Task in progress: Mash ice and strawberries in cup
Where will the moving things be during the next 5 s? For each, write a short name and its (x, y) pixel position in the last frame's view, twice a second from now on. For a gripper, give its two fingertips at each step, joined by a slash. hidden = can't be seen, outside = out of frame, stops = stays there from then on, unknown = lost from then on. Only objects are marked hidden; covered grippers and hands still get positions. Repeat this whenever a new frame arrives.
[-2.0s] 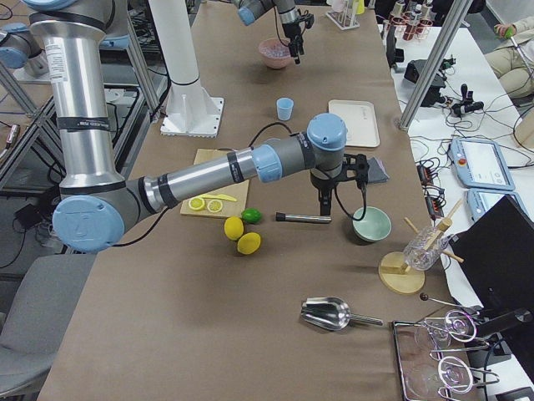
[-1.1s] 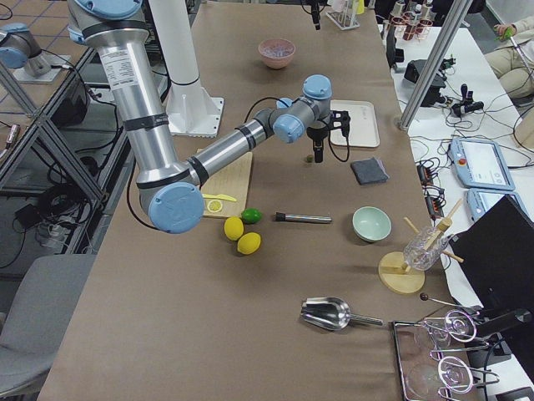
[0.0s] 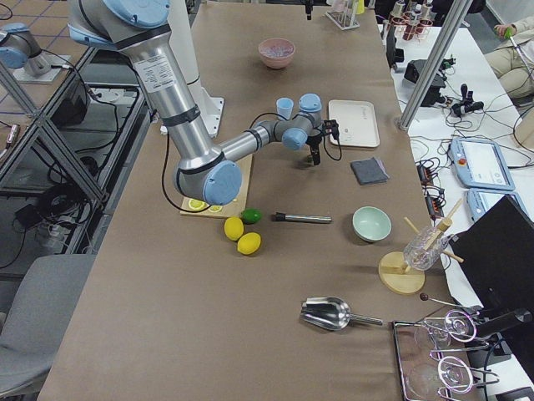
small strawberry: (309, 159) (309, 159) (309, 159) (309, 159) (309, 159) (309, 159) (309, 159) (309, 159) (310, 157) (314, 138) (306, 122)
robot's right gripper: (313, 149)/(317, 164) (312, 150)/(316, 165) (309, 146)/(312, 162) (305, 149)/(308, 163) (306, 150)/(309, 165) (307, 152)/(309, 165) (307, 153)/(309, 165) (308, 155)/(310, 164) (310, 156)/(311, 162) (316, 138)/(317, 144) (307, 106)/(308, 113)

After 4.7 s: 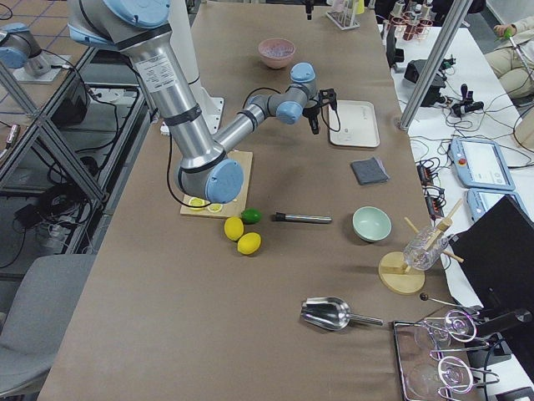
small strawberry: (315, 130) (302, 117) (288, 104) hidden hidden hidden hidden hidden hidden hidden hidden
robot's left gripper: (311, 15)/(309, 23) (311, 15)/(309, 24) (311, 15)/(309, 24) (311, 15)/(309, 24) (312, 9)/(309, 18) outside outside stops
robot's right gripper: (315, 127)/(316, 134) (301, 101)/(302, 107) (289, 96)/(290, 102) (286, 98)/(287, 106) (291, 94)/(293, 108) (306, 110)/(309, 125) (314, 155)/(318, 172) (324, 183)/(329, 202) (327, 199)/(331, 218) (325, 209)/(330, 228) (323, 210)/(327, 228)

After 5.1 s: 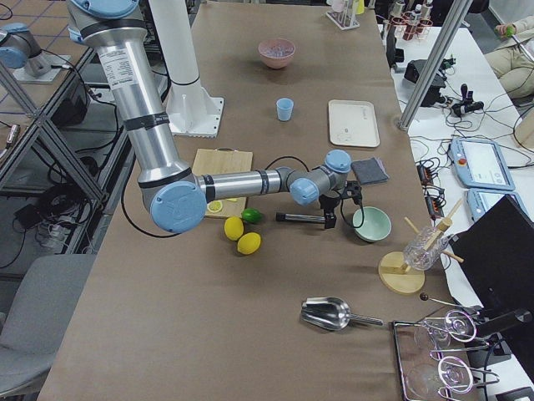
steel muddler with black tip: (303, 218) (303, 218) (303, 218) (308, 208) (313, 196) (326, 152) (317, 123) (306, 96) (299, 78) stops
robot's right gripper: (323, 210)/(327, 228) (320, 212)/(324, 230) (319, 214)/(321, 229) (320, 213)/(321, 219) (330, 194)/(331, 201) (344, 146)/(346, 152) (337, 113)/(340, 119) (320, 77)/(324, 82) (305, 62)/(309, 67) stops

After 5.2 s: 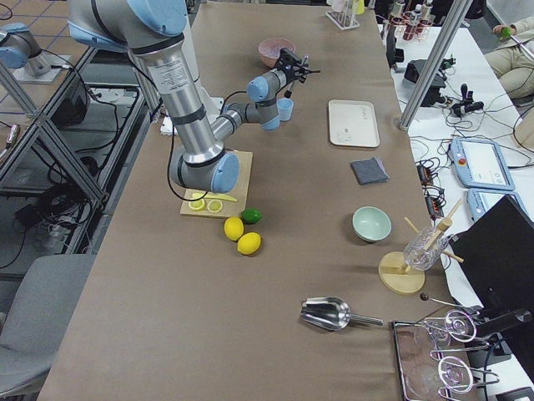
steel muddler with black tip: (296, 77) (294, 82) (293, 87) (292, 84) (292, 78) (295, 77) (298, 75) (297, 81) (296, 83) (299, 76) (304, 70)
robot's right gripper: (303, 63)/(307, 66) (302, 67)/(307, 71) (299, 73)/(303, 77) (296, 80)/(301, 83) (299, 64)/(304, 67) (304, 53)/(309, 56) (306, 58)/(310, 62) (305, 67)/(310, 71) (303, 76)/(307, 79) (303, 76)/(307, 79) (312, 52)/(317, 56)

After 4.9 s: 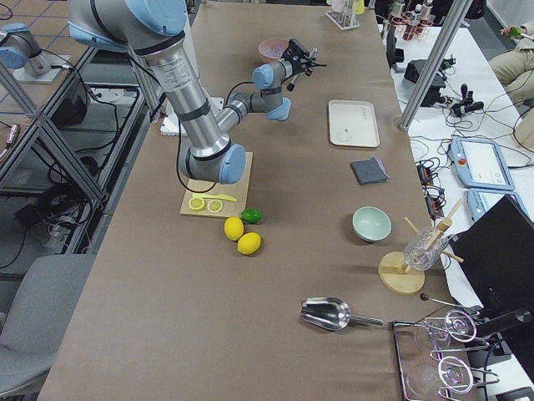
steel muddler with black tip: (302, 70) (321, 65) (331, 120) (333, 177) (313, 207) (310, 210) (307, 214) (305, 217) stops
robot's right gripper: (311, 55)/(315, 60) (332, 48)/(336, 53) (360, 109)/(363, 115) (352, 177)/(354, 183) (330, 210)/(331, 216) (327, 224)/(327, 229) (323, 223)/(324, 228) (322, 219)/(322, 224) (323, 211)/(324, 226) (328, 205)/(330, 225) (312, 232)/(316, 259)

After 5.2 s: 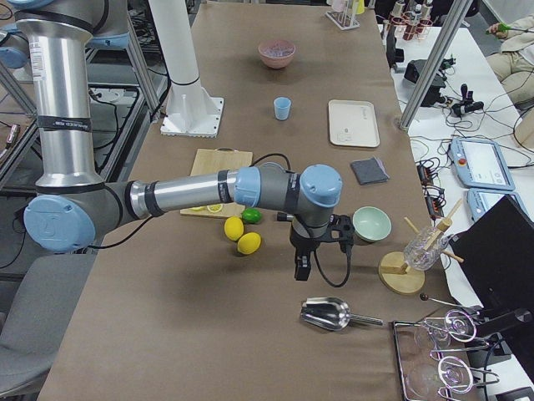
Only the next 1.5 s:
robot's right gripper: (298, 247)/(298, 277) (280, 262)/(278, 293) stops

